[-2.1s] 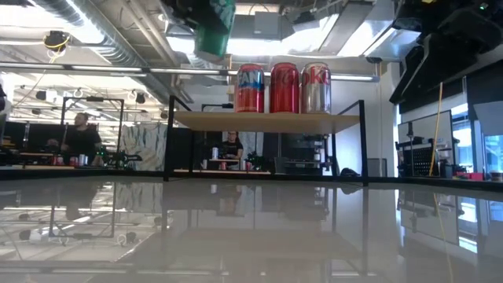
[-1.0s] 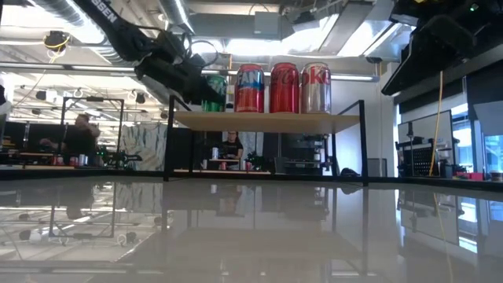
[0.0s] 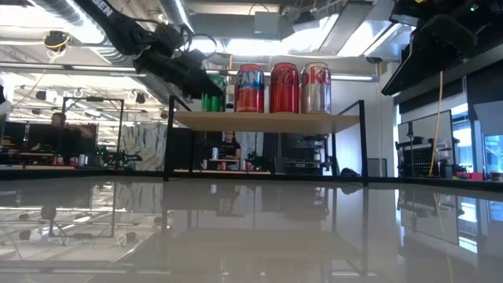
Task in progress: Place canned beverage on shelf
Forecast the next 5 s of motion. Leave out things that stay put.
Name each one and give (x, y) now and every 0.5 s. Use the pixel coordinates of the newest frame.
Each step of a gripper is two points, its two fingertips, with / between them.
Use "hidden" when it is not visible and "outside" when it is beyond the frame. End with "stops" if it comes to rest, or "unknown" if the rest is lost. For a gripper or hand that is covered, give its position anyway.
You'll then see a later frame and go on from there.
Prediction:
robot's left gripper: (218, 98)/(223, 93) (219, 78)/(223, 72) (227, 22)/(229, 12) (247, 8)/outside (258, 25)/outside outside outside outside outside outside outside
robot's right gripper: (385, 93)/(383, 94) (385, 93)/(383, 94) (383, 90)/(380, 92) (407, 70)/(387, 88) (461, 20)/(415, 65) outside outside outside outside outside outside

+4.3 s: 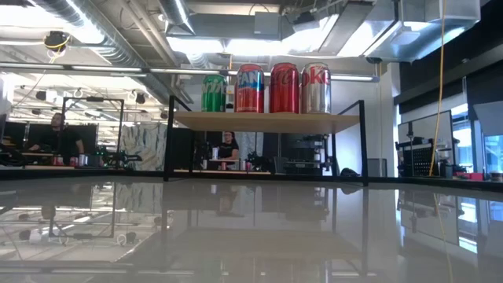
green Sprite can: hidden hidden hidden (486, 130) (428, 121) (393, 120) (374, 127) (355, 144) (350, 145) stops
robot's left gripper: outside outside (203, 46)/outside (176, 110)/(116, 72) (177, 109)/(117, 70) (179, 107)/(121, 68) (179, 107)/(121, 68) (179, 107)/(121, 66) (179, 105)/(121, 64) (208, 58)/outside (291, 68)/(319, 27)
robot's right gripper: outside outside outside outside/(491, 109) (397, 111)/(394, 122) (372, 85)/(377, 96) (372, 107)/(377, 112) (356, 122)/(360, 126) (346, 102)/(349, 113) outside/(378, 23) outside/(444, 12)

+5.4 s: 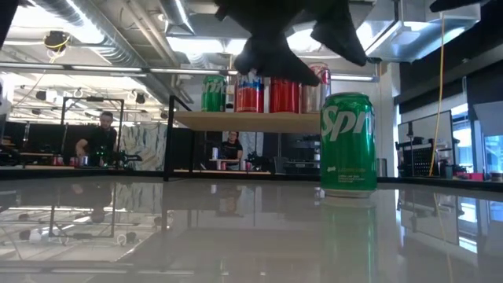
green Sprite can: (348, 145) (348, 145) (337, 146) (326, 147) (316, 148) (314, 149) (313, 149) (313, 149) (313, 146) (313, 137) (301, 100)
robot's left gripper: (320, 83)/(362, 63) (330, 93)/(375, 78) (326, 111)/(372, 105) (314, 118)/(353, 126) (273, 127)/(306, 145) (264, 144)/(302, 157) (290, 141)/(331, 135) (289, 144)/(327, 140) (297, 140)/(331, 134) (304, 141)/(332, 139) (305, 99)/(330, 94)

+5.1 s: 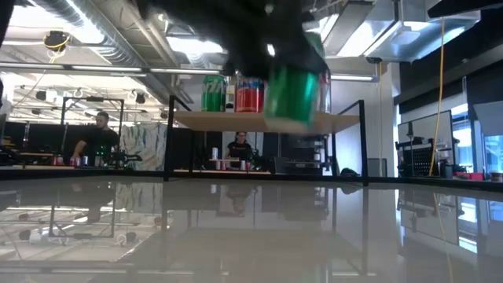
green Sprite can: (295, 83) (221, 27) (210, 36) (206, 41) (201, 71) (204, 82) (209, 85) stops
robot's left gripper: (299, 82)/(323, 74) (230, 19)/(247, 12) (219, 39)/(228, 31) (222, 43)/(218, 30) (215, 67)/(211, 56) (214, 81)/(212, 73) (219, 86)/(218, 77) (218, 89)/(219, 78) (220, 73)/(221, 61) (219, 51)/(221, 39) (196, 13)/outside
robot's right gripper: outside/(430, 14) outside/(430, 14) outside/(422, 6) (381, 27)/(398, 30) (375, 31)/(394, 33) (373, 27)/(393, 30) (373, 27)/(393, 30) (373, 27)/(393, 30) (373, 27)/(393, 30) (373, 27)/(393, 30) (375, 36)/(395, 43)

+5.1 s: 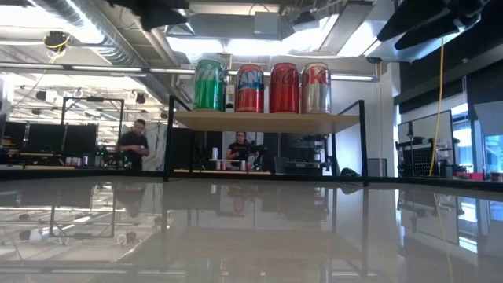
robot's left gripper: (190, 18)/(191, 5) (152, 36)/(150, 30) (136, 47)/(136, 47) (141, 72)/(141, 72) (139, 77)/(139, 77) (135, 76)/(135, 76) (130, 70)/(130, 70) stops
robot's right gripper: (377, 39)/(395, 48) (364, 54)/(376, 52) (365, 67)/(365, 67) (397, 44)/(397, 44) (401, 71)/(401, 71) (390, 98)/(390, 98) stops

